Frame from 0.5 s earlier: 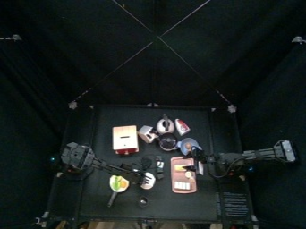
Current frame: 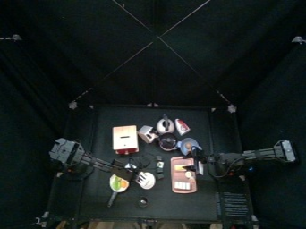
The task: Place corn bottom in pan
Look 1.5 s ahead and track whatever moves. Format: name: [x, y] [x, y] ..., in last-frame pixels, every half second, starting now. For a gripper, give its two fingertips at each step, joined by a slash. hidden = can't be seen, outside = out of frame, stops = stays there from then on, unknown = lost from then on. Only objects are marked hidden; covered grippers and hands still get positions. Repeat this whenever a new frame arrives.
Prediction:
white slotted spatula: [142, 179] [131, 181] [128, 181] [125, 182]
left gripper: [142, 182]/[143, 179] [130, 185]/[133, 182] [127, 185]/[130, 182] [125, 185]/[128, 182]

